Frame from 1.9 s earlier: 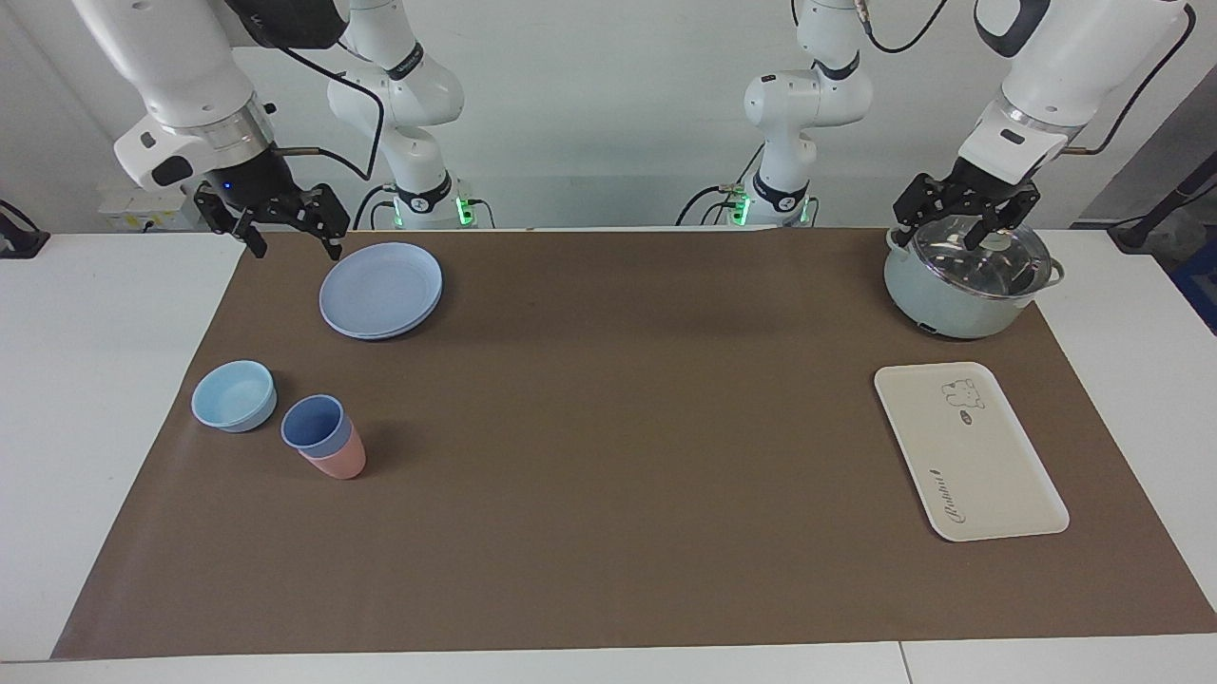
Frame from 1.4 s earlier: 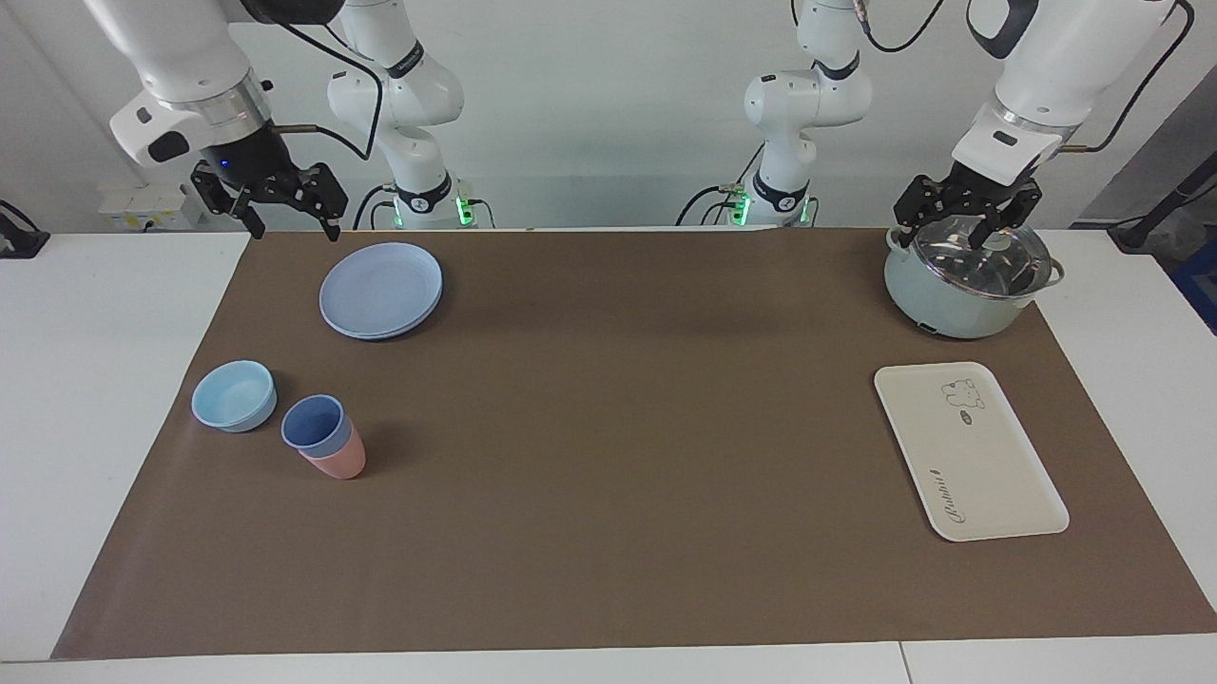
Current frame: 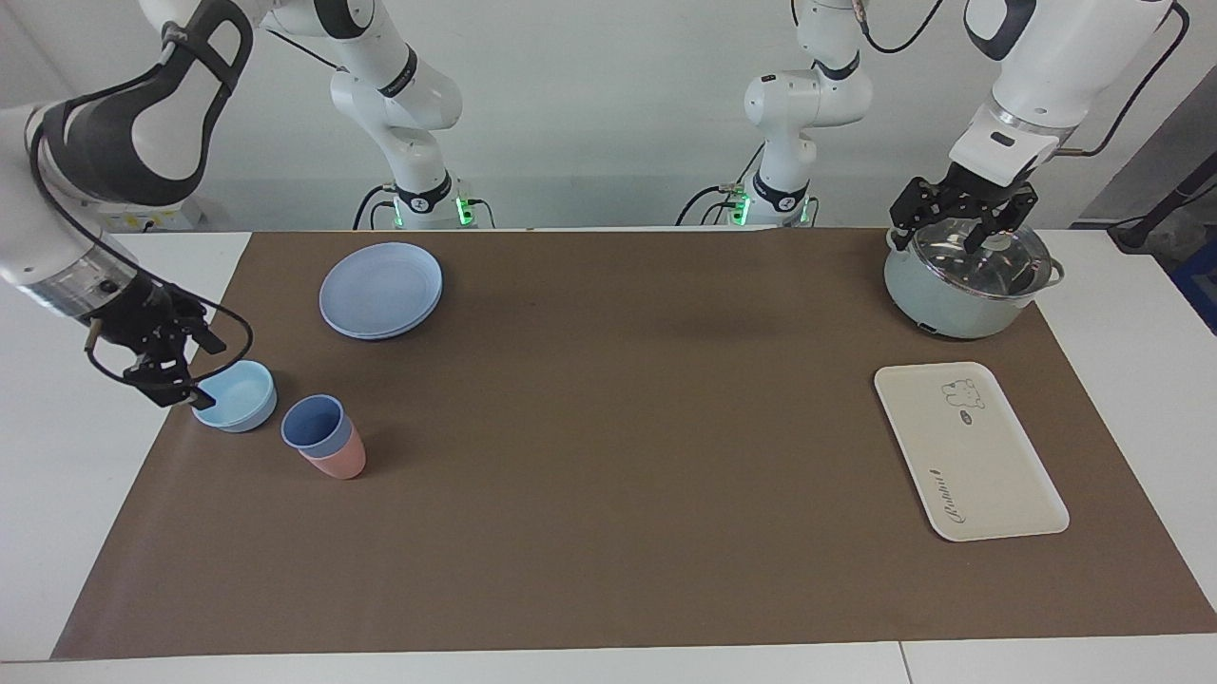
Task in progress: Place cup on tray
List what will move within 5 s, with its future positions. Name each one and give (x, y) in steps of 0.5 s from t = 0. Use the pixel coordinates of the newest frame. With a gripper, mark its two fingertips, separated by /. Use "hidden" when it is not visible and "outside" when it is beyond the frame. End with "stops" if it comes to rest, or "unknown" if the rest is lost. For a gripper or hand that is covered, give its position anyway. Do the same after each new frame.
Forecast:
blue cup: (321, 433) (321, 433) (324, 433) (336, 433) (359, 426) (387, 411) (418, 395) (513, 363) (557, 355) (591, 352) (597, 355)
pink cup: (331, 447) (331, 447) (334, 447) (344, 447) (366, 442) (394, 431) (425, 420) (514, 392) (556, 385) (590, 382) (593, 386)
robot's left gripper: (902, 245)/(968, 247) (905, 246)/(970, 247) (906, 246)/(971, 247) (908, 246)/(972, 247) (908, 246)/(972, 247) (908, 246)/(972, 247) (909, 246)/(974, 247) (829, 257)/(890, 254) (670, 270)/(722, 269) (598, 286)/(644, 290) (588, 311)/(627, 313)
robot's right gripper: (219, 355)/(209, 406) (241, 420)/(228, 475) (282, 448)/(273, 502) (334, 444)/(328, 497) (349, 430)/(344, 481) (362, 427)/(359, 473) (430, 403)/(433, 438) (518, 369)/(525, 408) (578, 358)/(583, 398) (590, 359)/(595, 399) (594, 365)/(598, 405)

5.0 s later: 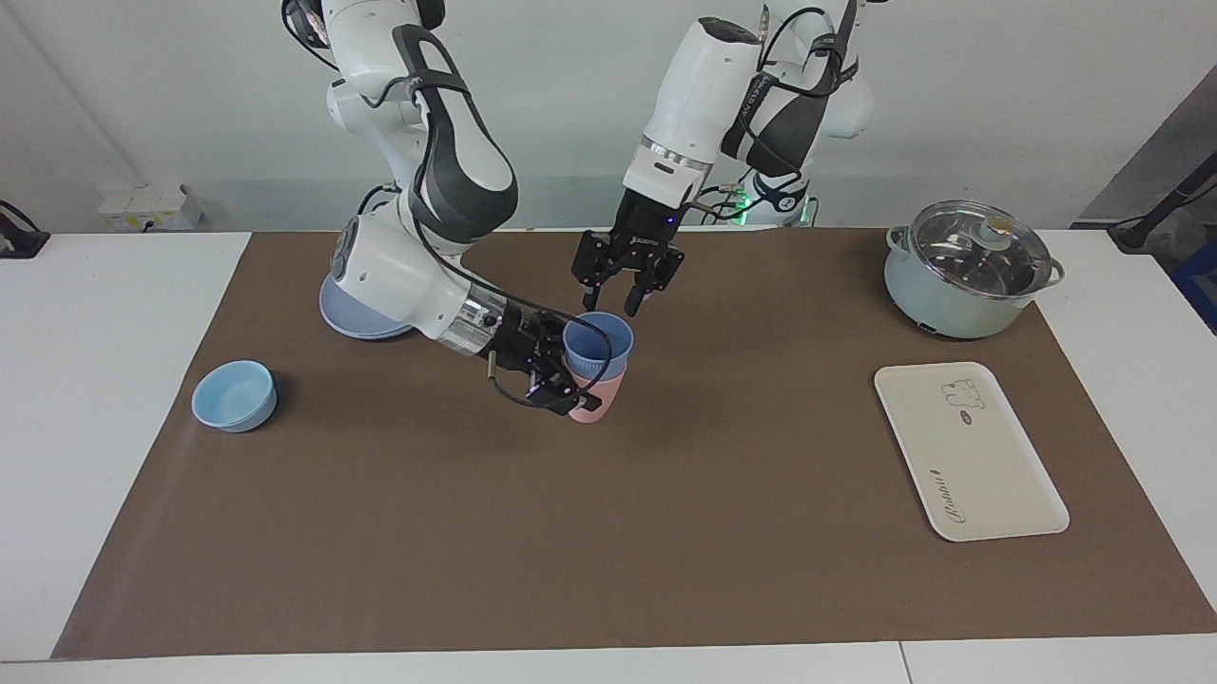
blue cup: (597, 355) (599, 354) (601, 354) (601, 353) (605, 332) (745, 302) (884, 351) (976, 398) (948, 401) stops
pink cup: (593, 386) (594, 386) (595, 386) (595, 386) (591, 386) (527, 400) (438, 430) (363, 456) (345, 461) (334, 464) (327, 467)
robot's left gripper: (588, 311)/(627, 313) (600, 306)/(639, 307) (616, 326)/(654, 326) (612, 342)/(632, 342) (628, 324)/(632, 324) (763, 274)/(766, 273) (987, 330)/(990, 329) (993, 391)/(995, 390) (970, 390)/(974, 388) (976, 371)/(1015, 365) (922, 297)/(982, 299)
robot's right gripper: (594, 365)/(598, 405) (596, 365)/(600, 405) (596, 364)/(600, 404) (596, 364)/(600, 404) (592, 365)/(596, 405) (539, 384)/(534, 428) (435, 420)/(416, 466) (385, 444)/(362, 488) (366, 451)/(338, 494) (350, 449)/(323, 493) (315, 446)/(291, 492)

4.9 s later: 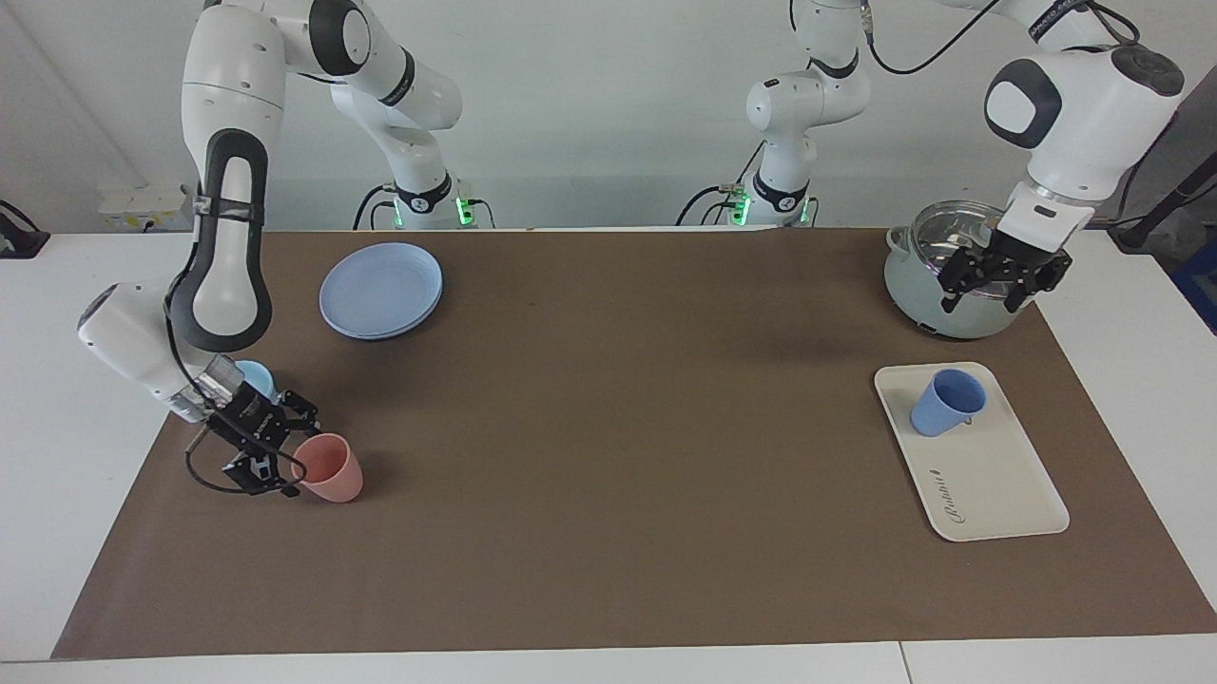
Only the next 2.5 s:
robot's left gripper: (950, 308)/(1009, 307) (850, 290)/(910, 298) (870, 271)/(932, 274) (907, 259)/(973, 258) (895, 262)/(960, 263) (878, 261)/(944, 265)
robot's right gripper: (325, 446)/(297, 493) (268, 440)/(282, 474) (228, 416)/(279, 425) (251, 349)/(317, 349) (249, 295)/(322, 294) (240, 261)/(314, 261)

